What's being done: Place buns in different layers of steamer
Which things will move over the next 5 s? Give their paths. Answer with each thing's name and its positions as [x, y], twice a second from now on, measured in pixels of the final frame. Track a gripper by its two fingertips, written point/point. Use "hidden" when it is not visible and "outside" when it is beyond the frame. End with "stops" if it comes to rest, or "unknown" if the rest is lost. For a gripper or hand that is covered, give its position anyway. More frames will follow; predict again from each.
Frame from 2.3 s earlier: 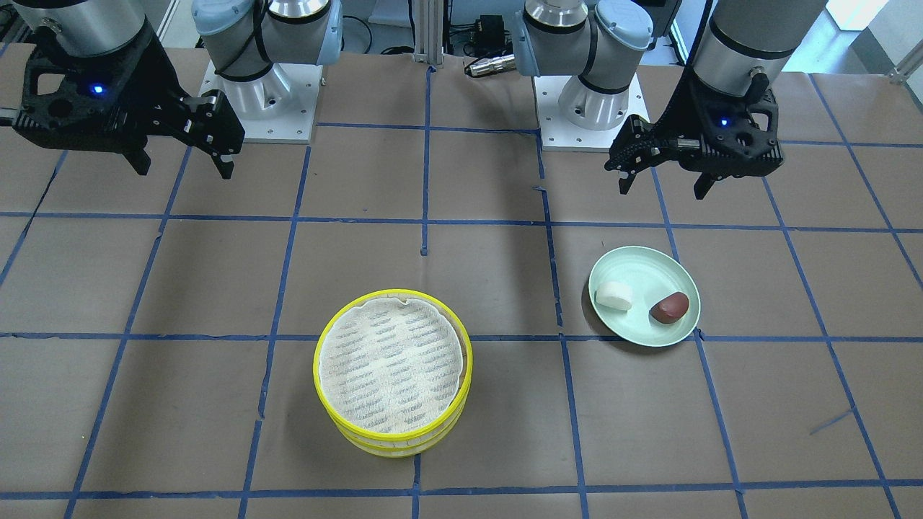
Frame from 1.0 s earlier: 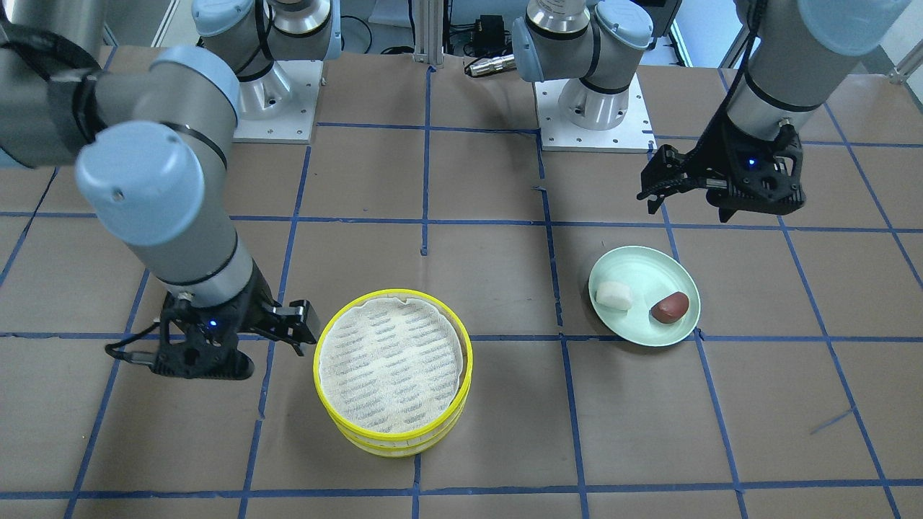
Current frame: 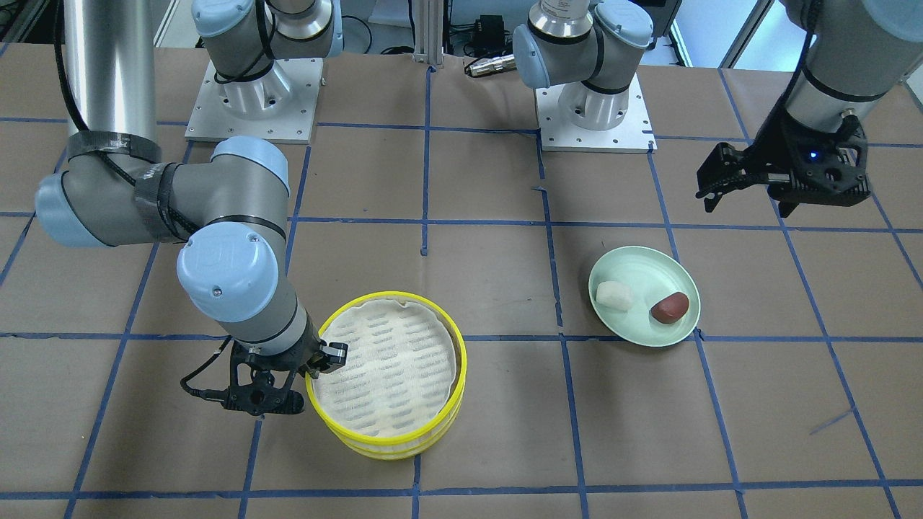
yellow-rimmed steamer layer: [387, 371] [315, 355] [244, 340] [216, 343] [198, 350] [182, 358] stops
robot's left gripper: [778, 212]/[710, 208] [808, 225]/[742, 218] [802, 264]/[739, 255] [718, 278]/[662, 270] [663, 310]/[610, 305] [647, 314]/[598, 311] [637, 300]/[589, 300] [630, 299]/[597, 299] [617, 298]/[611, 298] [635, 301]/[632, 301] [621, 296]/[618, 297]
robot's right gripper: [319, 370]/[308, 370] [300, 337]/[294, 336] [178, 343]/[171, 343] [105, 364]/[98, 365] stops

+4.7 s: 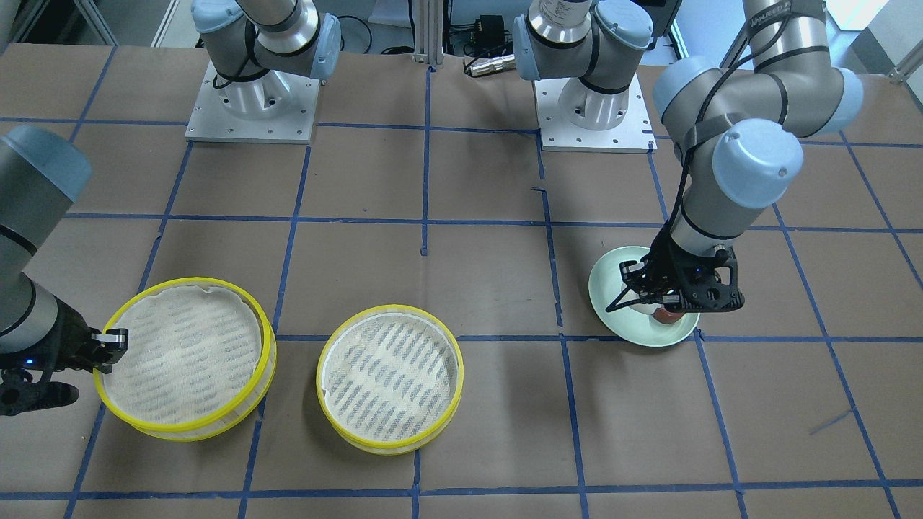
yellow-rimmed steamer layer: [185, 359] [185, 359] [185, 359] [185, 359] [237, 358] [293, 356] [375, 361] [385, 364] stops
robot's left gripper: [645, 299]/[642, 299] [579, 294]/[576, 295] [476, 341]/[473, 342] [460, 359]/[451, 360] [486, 356]/[453, 358] [614, 327]/[557, 326] [672, 296]/[620, 292] [684, 290]/[635, 288] [680, 294]/[641, 292] [676, 295]/[664, 294] [677, 303]/[675, 303]
robot's right gripper: [111, 366]/[105, 367] [111, 366]/[104, 367] [111, 367]/[105, 368] [110, 367]/[103, 368] [104, 367]/[97, 367] [214, 351]/[207, 351] [306, 348]/[300, 347] [316, 356]/[310, 356] [316, 349]/[311, 348] [316, 345]/[311, 344] [327, 348]/[297, 343]

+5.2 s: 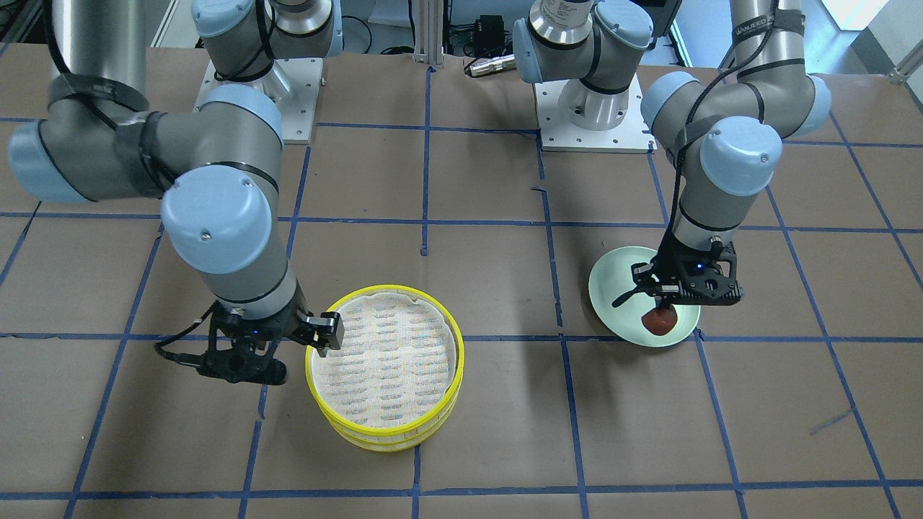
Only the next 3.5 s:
reddish-brown bun: [659, 320] [564, 317] [477, 352] [391, 391] stops
robot's left gripper: [662, 305]/[661, 305] [570, 301]/[568, 302] [446, 316]/[444, 316] [424, 341]/[401, 346] [486, 349]/[419, 347] [597, 305]/[529, 296] [619, 269]/[552, 262] [641, 256]/[573, 255]
robot's right gripper: [322, 349]/[270, 342] [238, 266]/[168, 261] [241, 199]/[166, 198] [247, 198]/[171, 197] [244, 198]/[169, 196] [230, 195]/[151, 191] stops

